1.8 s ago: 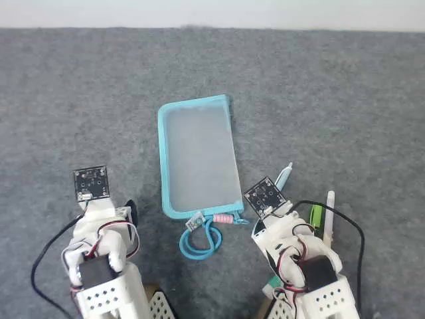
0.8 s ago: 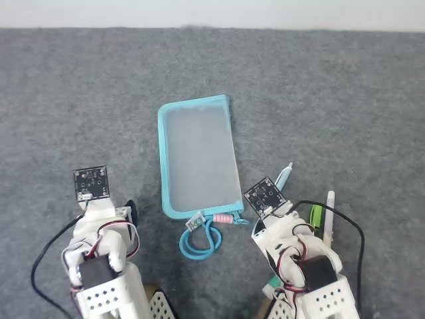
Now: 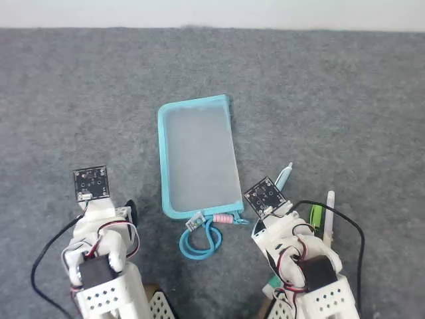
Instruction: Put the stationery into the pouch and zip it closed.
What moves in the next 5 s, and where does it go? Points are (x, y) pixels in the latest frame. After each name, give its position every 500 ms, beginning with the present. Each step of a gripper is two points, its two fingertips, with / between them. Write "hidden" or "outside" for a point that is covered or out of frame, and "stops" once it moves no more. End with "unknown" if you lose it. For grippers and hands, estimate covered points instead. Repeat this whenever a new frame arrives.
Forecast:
blue-trimmed mesh pouch: (200, 157) (200, 157) (200, 157) (200, 157) (197, 156) (187, 152) (175, 147) stops
right gripper: (264, 219)/(259, 223) (266, 219)/(260, 223) (279, 217)/(273, 220) (279, 207)/(273, 211) (243, 202)/(235, 208) (232, 200)/(222, 207) (233, 182)/(222, 188) (228, 198)/(214, 209) (229, 199)/(216, 209) (246, 189)/(230, 195) (243, 186)/(230, 191)

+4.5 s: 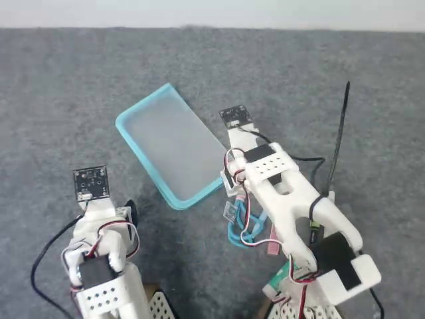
blue-trimmed mesh pouch: (176, 147) (173, 146) (170, 145) (167, 144) (167, 140) (175, 141) (183, 142) (191, 143) (180, 148) (169, 153) (158, 158)
left gripper: (124, 202)/(130, 200) (124, 202)/(130, 200) (124, 202)/(130, 200) (124, 202)/(130, 200) (124, 202)/(130, 200) (131, 191)/(142, 190) (139, 181)/(154, 181) (147, 170)/(166, 171) (137, 167)/(160, 167) (126, 163)/(153, 163) (116, 159)/(147, 159)
right gripper: (246, 189)/(230, 195) (243, 186)/(230, 191) (240, 183)/(230, 188) (237, 181)/(230, 184) (238, 154)/(231, 158) (242, 154)/(235, 158) (246, 153)/(239, 158) (250, 153)/(243, 158) (244, 173)/(238, 178) (238, 193)/(232, 198) (232, 213)/(226, 218)

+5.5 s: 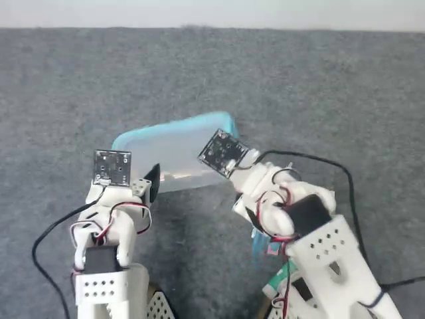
blue-trimmed mesh pouch: (178, 154) (178, 158) (169, 140) (176, 138) (178, 133) (173, 132) (169, 131) (164, 132) (213, 134) (253, 162) (259, 175)
left gripper: (127, 161)/(159, 163) (124, 159)/(153, 162) (129, 165)/(162, 169) (118, 160)/(149, 161) (107, 158)/(138, 157) (121, 161)/(154, 163) (135, 163)/(170, 169) (147, 165)/(181, 176) (144, 161)/(162, 165) (134, 157)/(149, 157) (115, 158)/(129, 156)
right gripper: (244, 185)/(238, 191) (237, 183)/(231, 188) (229, 160)/(223, 165) (230, 172)/(224, 177) (227, 174)/(221, 179) (218, 176)/(212, 181) (208, 177)/(202, 183) (197, 181)/(190, 187) (203, 192)/(197, 201) (208, 198)/(201, 209) (193, 195)/(186, 206)

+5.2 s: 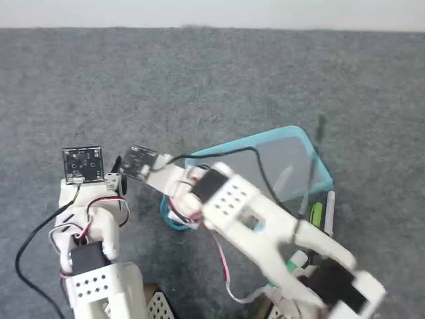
blue-trimmed mesh pouch: (259, 175) (259, 173) (256, 125) (259, 112) (194, 113) (195, 110) (216, 105) (235, 121) (253, 137) (248, 143) (228, 148)
left gripper: (108, 158)/(120, 156) (110, 161)/(122, 159) (110, 161)/(122, 159) (123, 157)/(140, 158) (188, 138)/(220, 156) (205, 148)/(226, 159) (169, 138)/(184, 140) (159, 147)/(175, 149) (148, 157)/(165, 159) (146, 158)/(163, 160) (142, 158)/(159, 160)
right gripper: (186, 193)/(179, 205) (179, 191)/(174, 196) (188, 65)/(181, 70) (248, 27)/(240, 30) (203, 3)/(193, 8) (223, 3)/(207, 2) (280, 41)/(270, 46) (298, 78)/(289, 80) (316, 114)/(308, 114) (297, 131)/(290, 132) (254, 152)/(248, 156)

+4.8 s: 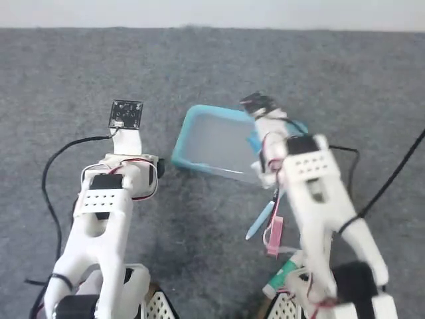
blue-trimmed mesh pouch: (239, 148) (212, 150) (203, 153) (195, 156) (195, 156) (195, 154) (195, 150) stops
left gripper: (146, 158)/(163, 160) (136, 158)/(153, 159) (122, 161)/(140, 160) (112, 163)/(129, 160) (112, 163)/(129, 160) (115, 162)/(132, 159) (115, 162)/(132, 159) (115, 162)/(132, 159) (101, 159)/(118, 156) (84, 156)/(101, 152) (67, 153)/(83, 148)
right gripper: (272, 154)/(266, 157) (228, 150)/(221, 156) (224, 166)/(213, 176) (219, 184)/(205, 197) (214, 205)/(202, 219) (207, 204)/(197, 217) (199, 186)/(189, 197) (210, 188)/(199, 200) (210, 197)/(202, 210) (207, 209)/(203, 223) (205, 220)/(204, 236)

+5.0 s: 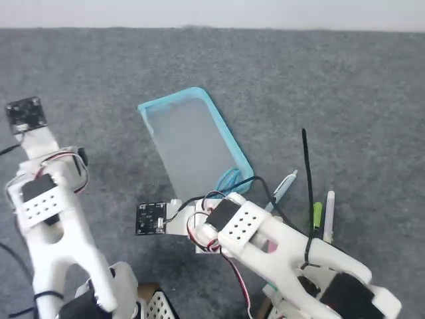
blue-trimmed mesh pouch: (195, 150) (196, 146) (198, 142) (199, 135) (198, 121) (198, 123) (198, 123) (199, 119) (201, 115) (202, 122) (202, 130)
left gripper: (67, 153)/(83, 148) (67, 153)/(83, 148) (67, 153)/(83, 148) (67, 153)/(83, 148) (67, 153)/(83, 148) (67, 153)/(83, 148) (67, 153)/(83, 148) (78, 157)/(95, 154) (110, 161)/(131, 167) (146, 157)/(174, 173) (165, 155)/(199, 173)
right gripper: (205, 220)/(204, 236) (209, 214)/(206, 227) (213, 209)/(208, 219) (214, 201)/(207, 208) (208, 187)/(201, 194) (215, 190)/(203, 202) (210, 192)/(199, 203) (213, 183)/(207, 188) (220, 164)/(213, 169) (217, 167)/(210, 173) (215, 175)/(207, 181)

